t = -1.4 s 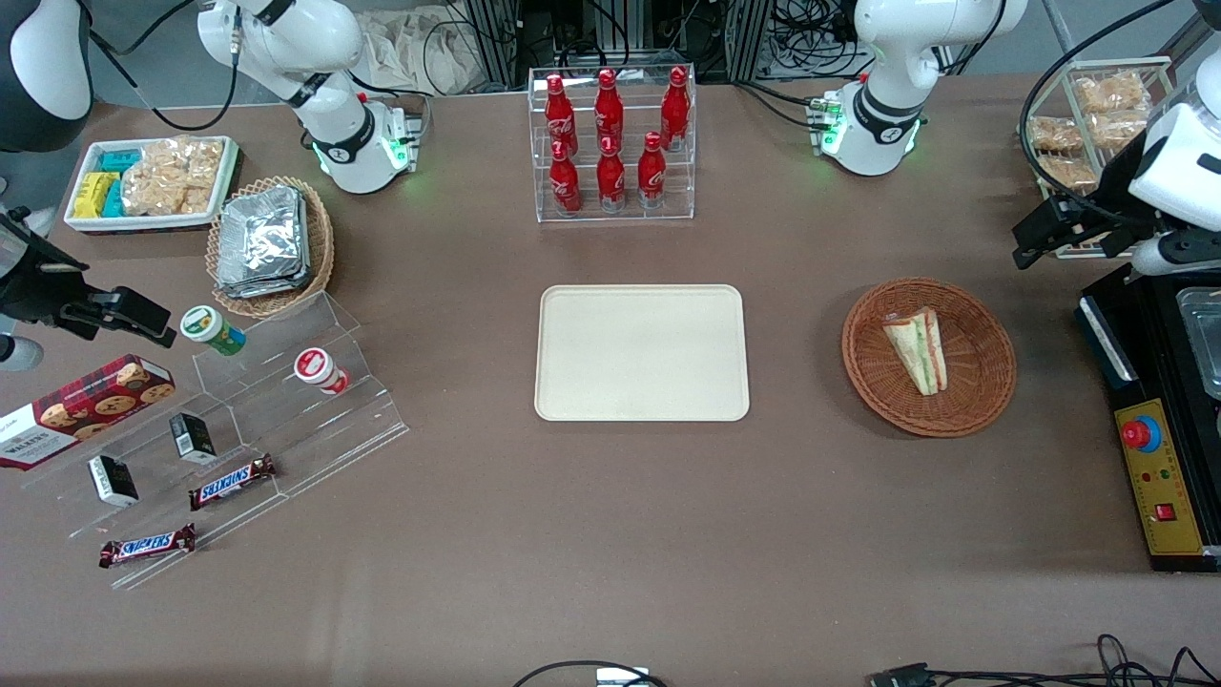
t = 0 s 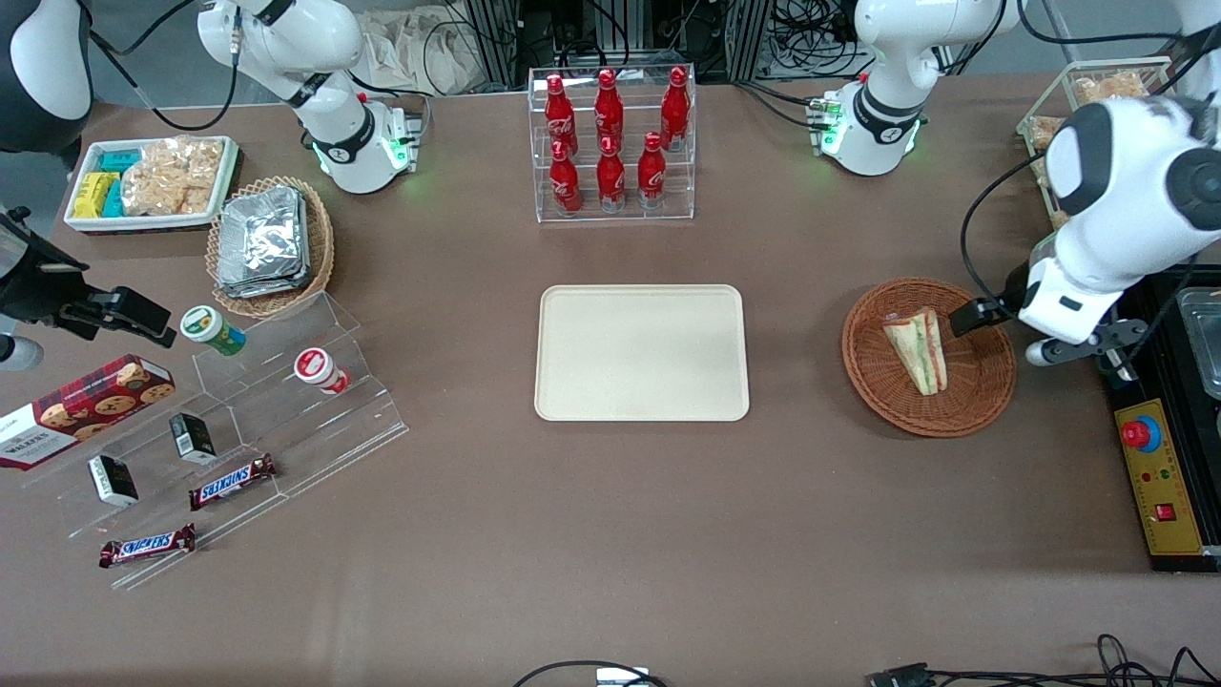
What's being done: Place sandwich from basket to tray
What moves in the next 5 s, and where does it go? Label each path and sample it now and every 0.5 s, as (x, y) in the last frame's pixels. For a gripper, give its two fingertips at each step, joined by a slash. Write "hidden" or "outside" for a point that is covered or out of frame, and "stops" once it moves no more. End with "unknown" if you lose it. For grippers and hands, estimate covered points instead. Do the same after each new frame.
wrapped triangular sandwich: (918, 349) (918, 349) (918, 349) (922, 346) (927, 341) (959, 285) (977, 233) (736, 240) (713, 299) (714, 335) (710, 349)
gripper: (957, 330)/(1014, 315) (926, 339)/(974, 319) (907, 344)/(951, 325) (902, 342)/(935, 326) (916, 328)/(931, 322) (991, 237)/(1003, 233) (977, 201)/(991, 200) (730, 194)/(743, 193) (706, 254)/(717, 254) (713, 308)/(722, 307) (706, 330)/(714, 330)

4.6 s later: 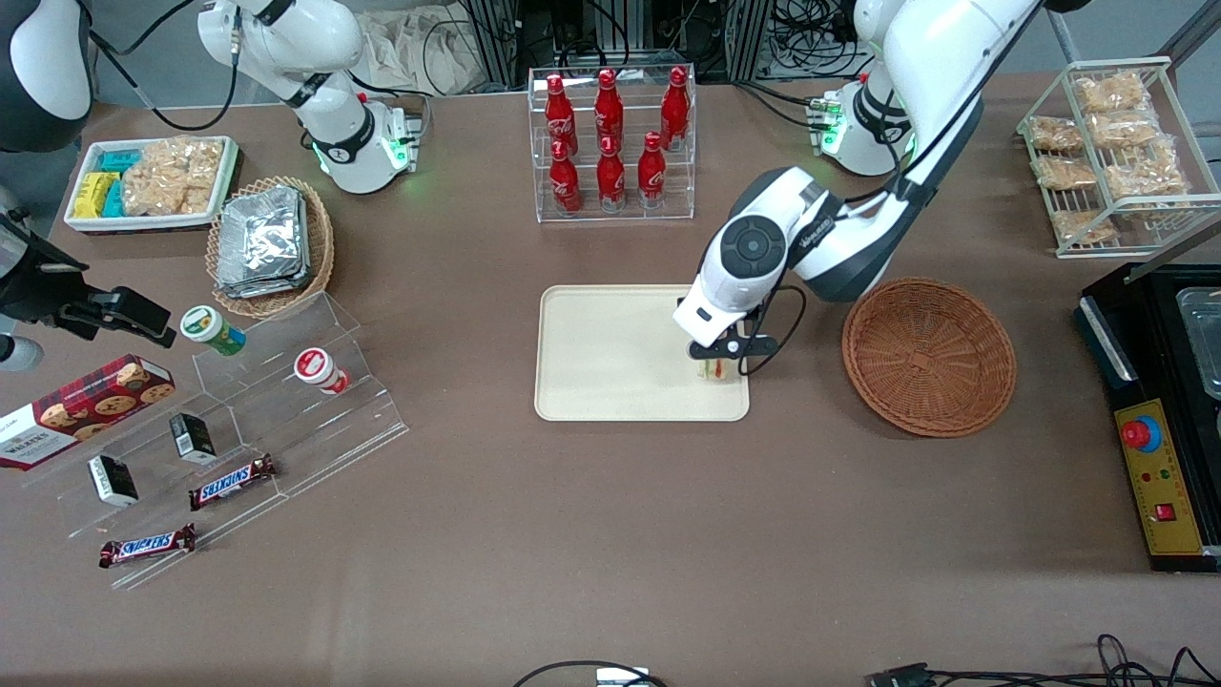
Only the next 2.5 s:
gripper: (710, 319)/(719, 318) (707, 332)/(716, 332) (699, 334)/(725, 332) (703, 337)/(755, 328) (772, 292)/(834, 275) (983, 270)/(1056, 262)

